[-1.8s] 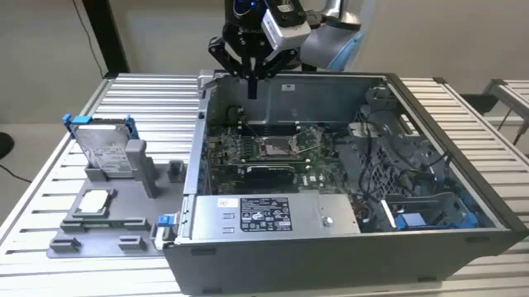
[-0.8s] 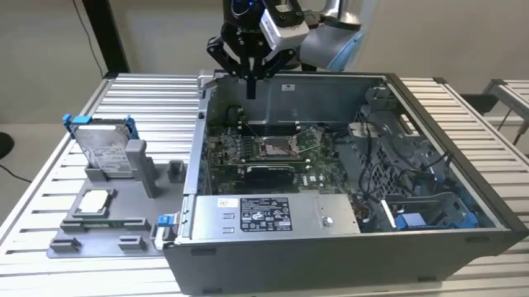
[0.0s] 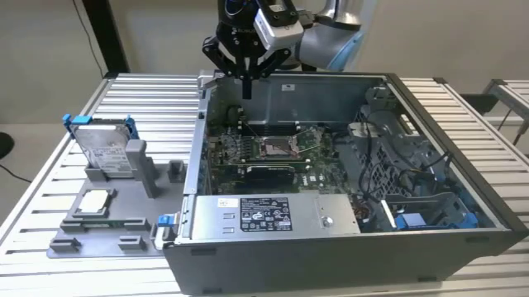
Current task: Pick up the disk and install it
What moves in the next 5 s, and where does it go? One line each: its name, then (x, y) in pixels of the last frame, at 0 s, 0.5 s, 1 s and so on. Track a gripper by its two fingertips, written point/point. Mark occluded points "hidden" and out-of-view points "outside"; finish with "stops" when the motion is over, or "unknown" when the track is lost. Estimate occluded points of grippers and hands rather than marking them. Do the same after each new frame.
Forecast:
gripper: (249, 96)/(249, 96) (245, 96)/(245, 96) (241, 96)/(241, 96) (238, 96)/(238, 96) (234, 96)/(234, 96) (231, 96)/(231, 96) (227, 96)/(227, 96) (223, 96)/(223, 96) (219, 96)/(219, 96) (215, 96)/(215, 96) (210, 96)/(210, 96)

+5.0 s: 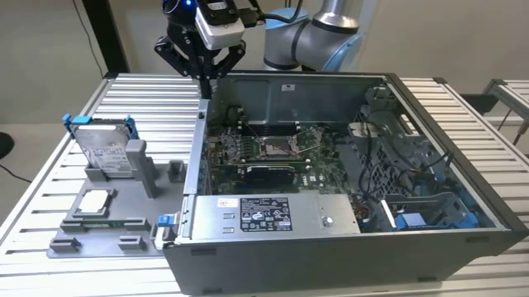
gripper: (210, 96)/(210, 96) (206, 96)/(206, 96) (201, 96)/(201, 96) (197, 96)/(197, 96) (192, 96)/(192, 96) (188, 96)/(188, 96) (182, 96)/(182, 96) (175, 96)/(175, 96) (168, 95)/(168, 95) (163, 94)/(163, 94) (159, 92)/(159, 92)

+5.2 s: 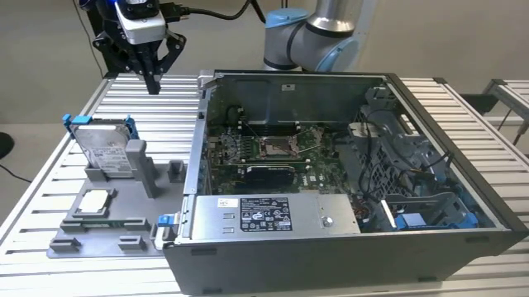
gripper: (158, 91)/(158, 91) (154, 90)/(154, 90) (150, 90)/(150, 90) (145, 90)/(145, 90) (136, 90)/(136, 90) (126, 90)/(126, 90) (115, 90)/(115, 90) (104, 90)/(104, 90) (96, 90)/(96, 90) (89, 91)/(89, 91) (78, 91)/(78, 91)

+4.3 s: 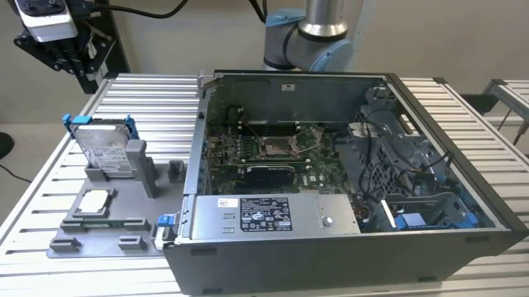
gripper: (92, 90)/(92, 90) (83, 91)/(83, 91) (73, 91)/(73, 91) (69, 92)/(69, 92) stops

